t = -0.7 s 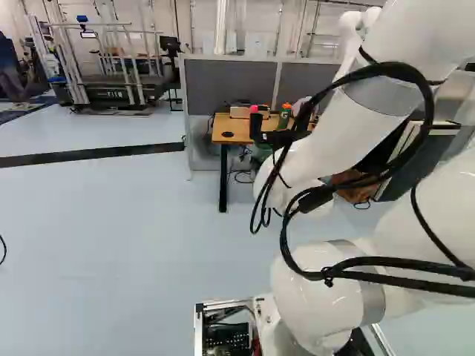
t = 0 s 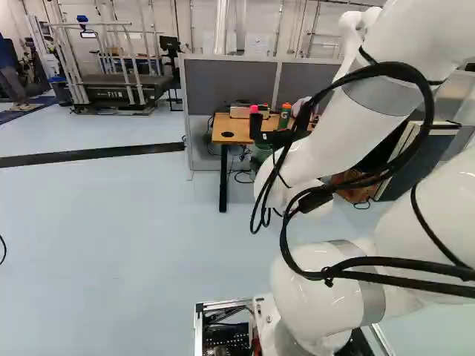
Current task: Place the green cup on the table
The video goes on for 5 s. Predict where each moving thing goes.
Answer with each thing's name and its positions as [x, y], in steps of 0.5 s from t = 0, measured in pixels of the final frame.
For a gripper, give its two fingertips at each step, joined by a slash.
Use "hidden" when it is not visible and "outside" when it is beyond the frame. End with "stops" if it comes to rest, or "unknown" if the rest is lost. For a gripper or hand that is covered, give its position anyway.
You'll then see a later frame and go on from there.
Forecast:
green cup: [264, 162] [264, 162] [263, 161] [261, 155] [258, 143] [254, 131] [252, 126] [251, 128] [250, 130] stops
black robot gripper: [252, 162]/[277, 162] [252, 162]/[277, 162] [251, 162]/[276, 162] [249, 156]/[273, 156] [247, 144]/[269, 144] [245, 133]/[265, 133] [243, 129]/[262, 129] [242, 130]/[261, 130] [242, 131]/[260, 131] [240, 132]/[260, 132] [238, 133]/[262, 133]

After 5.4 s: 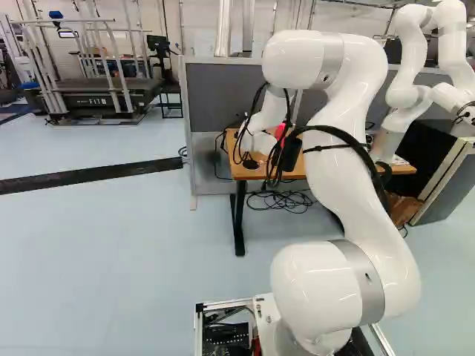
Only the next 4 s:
black robot gripper: [237, 134]/[264, 134] [236, 132]/[266, 132] [235, 132]/[266, 132] [235, 135]/[268, 135] [235, 136]/[269, 136] [237, 138]/[272, 138] [239, 144]/[276, 144] [241, 151]/[281, 151] [243, 159]/[285, 159]

